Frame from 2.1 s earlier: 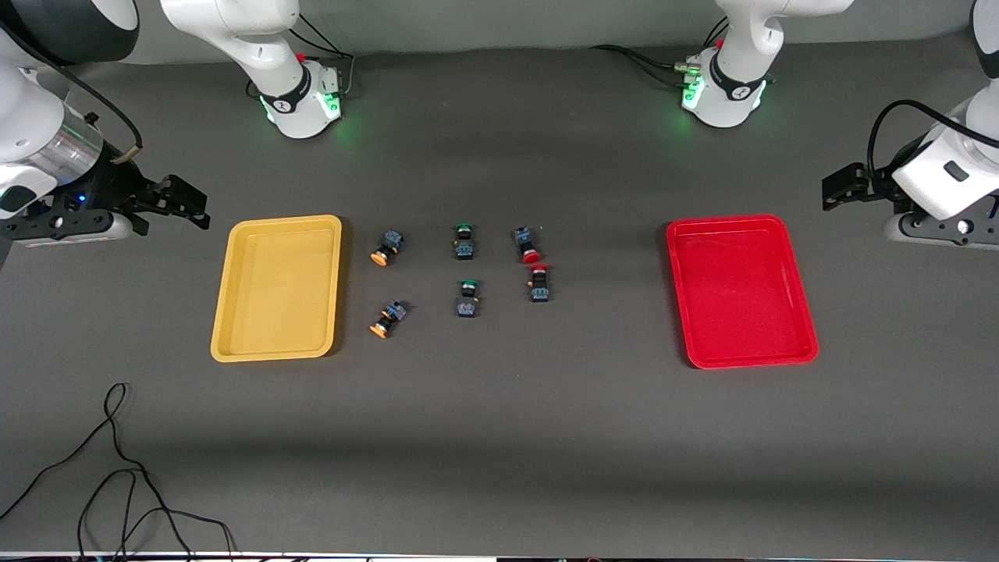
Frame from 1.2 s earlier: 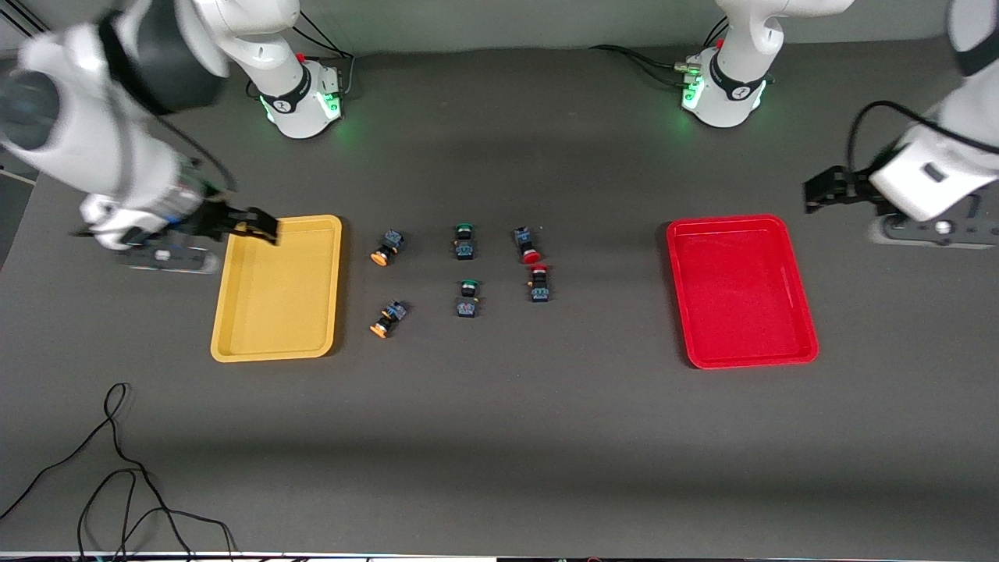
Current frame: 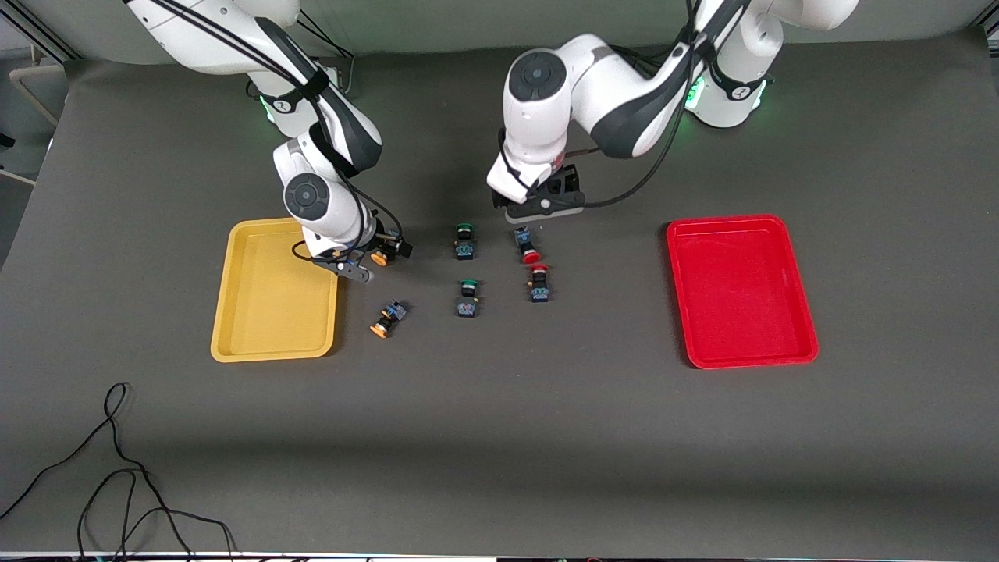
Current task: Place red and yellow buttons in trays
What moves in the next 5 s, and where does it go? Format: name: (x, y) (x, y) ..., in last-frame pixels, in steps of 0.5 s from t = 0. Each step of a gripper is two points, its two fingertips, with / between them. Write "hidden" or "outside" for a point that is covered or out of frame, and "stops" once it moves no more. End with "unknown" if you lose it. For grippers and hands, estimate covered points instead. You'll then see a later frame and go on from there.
yellow push button: (387, 248) (387, 248) (387, 248) (384, 248) (364, 248) (280, 245) (268, 251) (282, 254) stops
red push button: (528, 245) (528, 245) hidden hidden hidden hidden (718, 251) (714, 284) stops
robot's left gripper: (511, 211)/(557, 202) (509, 241)/(550, 234) (509, 248)/(546, 239) (516, 249)/(533, 244) (519, 252)/(533, 248) (567, 244)/(583, 242) (707, 252)/(723, 252) (710, 289)/(725, 289) (713, 290)/(748, 289) (691, 284)/(740, 284) (578, 280)/(625, 281)
robot's right gripper: (368, 239)/(403, 252) (374, 239)/(408, 253) (376, 242)/(404, 253) (384, 246)/(398, 252) (367, 243)/(382, 250) (273, 245)/(289, 253) (261, 250)/(276, 256) (278, 253)/(292, 259) (266, 253)/(297, 266) (262, 273)/(298, 289) (322, 271)/(359, 291)

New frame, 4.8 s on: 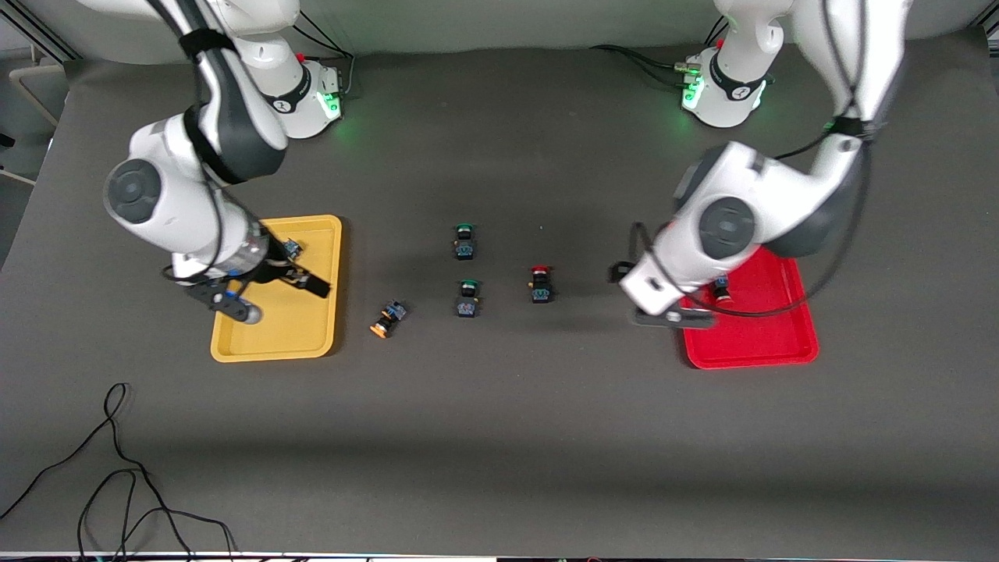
yellow push button: (389, 318) (389, 318) (389, 318) (386, 318) (380, 316) (341, 309) (292, 300) (272, 299) (283, 304) stops
red push button: (539, 284) (539, 284) hidden hidden hidden hidden hidden (788, 299) (777, 299) stops
robot's left gripper: (622, 282)/(670, 285) (523, 265)/(566, 264) (521, 282)/(559, 276) (527, 279)/(550, 276) (532, 285)/(545, 283) (572, 295)/(587, 292) (713, 290)/(729, 289) (777, 293)/(792, 293) (771, 293)/(787, 293) (779, 290)/(827, 289) (829, 268)/(885, 271)
robot's right gripper: (288, 274)/(326, 293) (358, 287)/(394, 308) (376, 295)/(409, 314) (372, 300)/(403, 318) (377, 311)/(388, 317) (340, 296)/(353, 303) (246, 286)/(259, 292) (273, 296)/(285, 301) (279, 300)/(291, 306) (267, 300)/(293, 312) (228, 290)/(265, 304)

